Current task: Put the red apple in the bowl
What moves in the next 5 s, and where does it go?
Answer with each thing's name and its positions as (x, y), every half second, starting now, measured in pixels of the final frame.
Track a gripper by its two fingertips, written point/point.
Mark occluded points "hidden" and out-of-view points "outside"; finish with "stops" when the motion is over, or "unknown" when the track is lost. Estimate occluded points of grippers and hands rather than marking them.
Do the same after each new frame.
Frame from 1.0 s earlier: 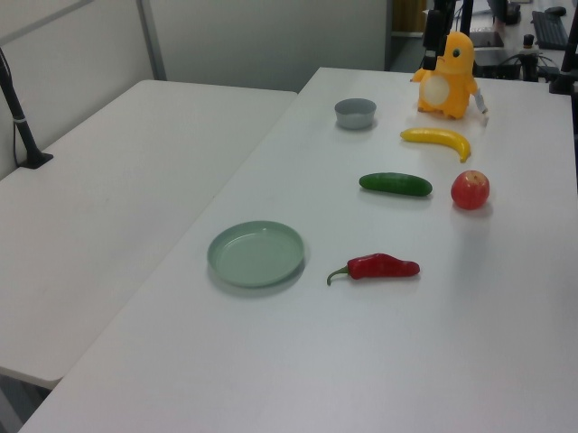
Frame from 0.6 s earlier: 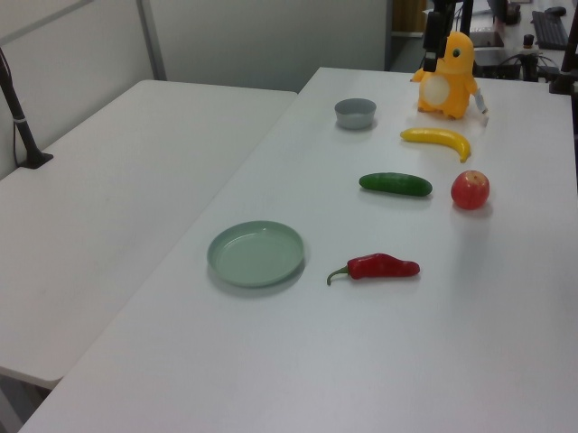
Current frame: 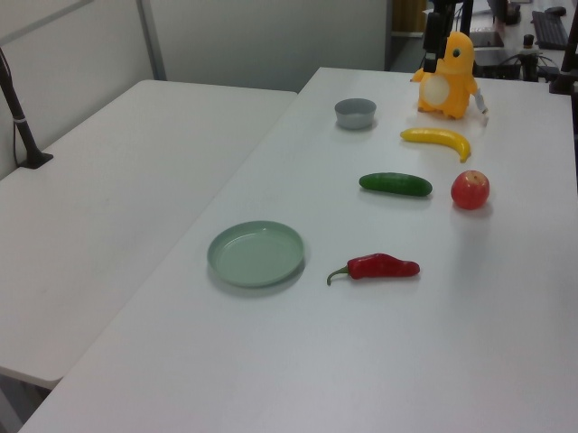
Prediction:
red apple: (471, 190) (471, 190) (471, 190) (471, 190) (471, 190) (471, 190) (471, 190) (467, 187) (441, 148) (407, 110) (381, 94)
gripper: (438, 58)/(429, 72) (449, 67)/(446, 83) (488, 97)/(491, 113) (504, 132)/(506, 151) (487, 157)/(486, 180) (479, 172)/(477, 196) (475, 177)/(474, 201) (471, 177)/(470, 197) (450, 142)/(443, 160) (417, 105)/(402, 117) (391, 90)/(372, 97)

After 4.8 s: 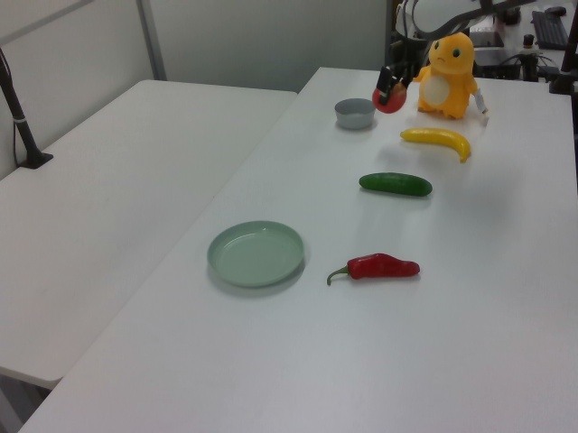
red apple: (389, 97) (369, 89) (363, 95) (361, 97) (357, 100) (356, 105) (353, 107) stops
gripper: (400, 94)/(382, 103) (382, 87)/(361, 92) (375, 93)/(355, 98) (373, 95)/(353, 100) (368, 98)/(348, 103) (369, 99)/(347, 103) (371, 97)/(347, 102) (374, 66)/(349, 69) (406, 40)/(380, 43) (461, 30)/(439, 38) (461, 64)/(448, 78)

